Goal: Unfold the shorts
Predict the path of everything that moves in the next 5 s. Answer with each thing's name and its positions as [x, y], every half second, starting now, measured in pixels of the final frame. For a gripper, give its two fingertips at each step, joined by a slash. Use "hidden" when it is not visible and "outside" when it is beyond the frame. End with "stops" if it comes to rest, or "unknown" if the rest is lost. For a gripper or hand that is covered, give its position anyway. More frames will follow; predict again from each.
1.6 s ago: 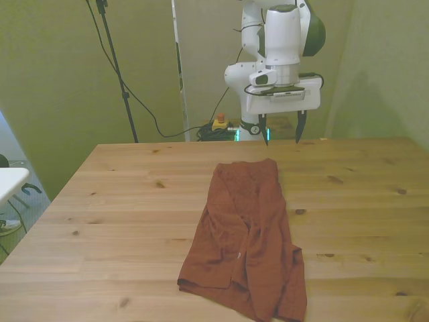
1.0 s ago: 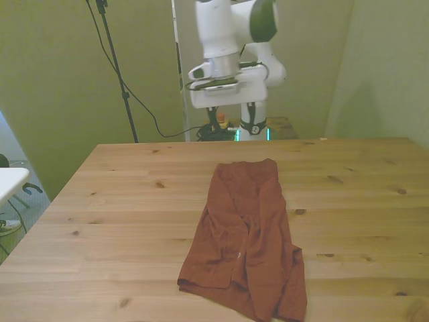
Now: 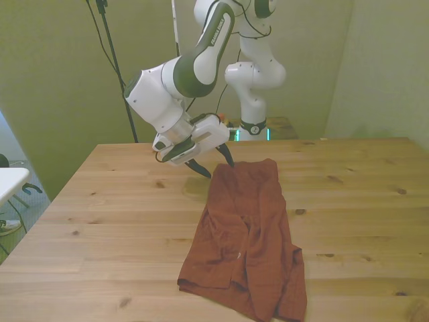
rust-red shorts: [245, 242] [246, 242] [246, 242] [247, 243] [247, 242] [247, 240] [250, 239] [255, 237] [265, 235] stops
gripper: [210, 174]/[231, 165] [215, 169]/[237, 158] [219, 169]/[235, 161] [223, 167]/[231, 164] [226, 162]/[226, 162] [252, 149]/[252, 149] [302, 148]/[302, 148] [326, 155]/[326, 155] [343, 155]/[344, 154] [322, 161]/[335, 152] [228, 191]/[253, 180]

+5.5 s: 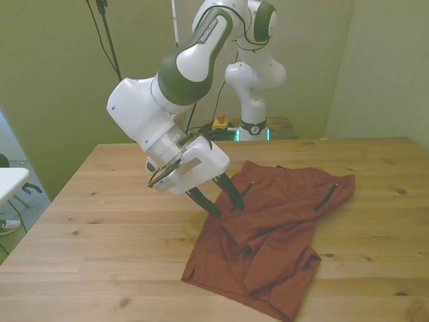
rust-red shorts: [266, 236] [266, 236] [266, 236] [266, 236] [266, 236] [266, 236] [268, 236] [275, 239] [290, 243] [300, 245] [302, 246]
gripper: [218, 213]/[239, 207] [220, 221]/[240, 218] [227, 229]/[250, 225] [233, 236]/[257, 231] [236, 238]/[254, 233] [243, 236]/[248, 234] [284, 232]/[284, 232] [341, 237]/[341, 237] [388, 248]/[388, 248] [411, 259]/[411, 259] [414, 256]/[422, 253]

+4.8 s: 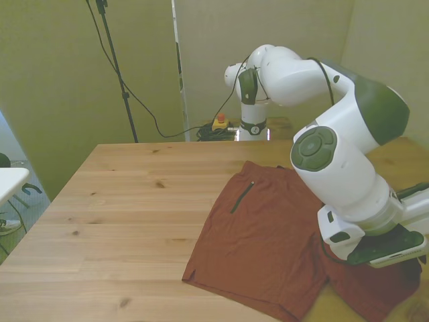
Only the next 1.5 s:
gripper: [414, 257]/[416, 256] [415, 249]/outside [299, 245]/[339, 245] [281, 209]/[320, 209]

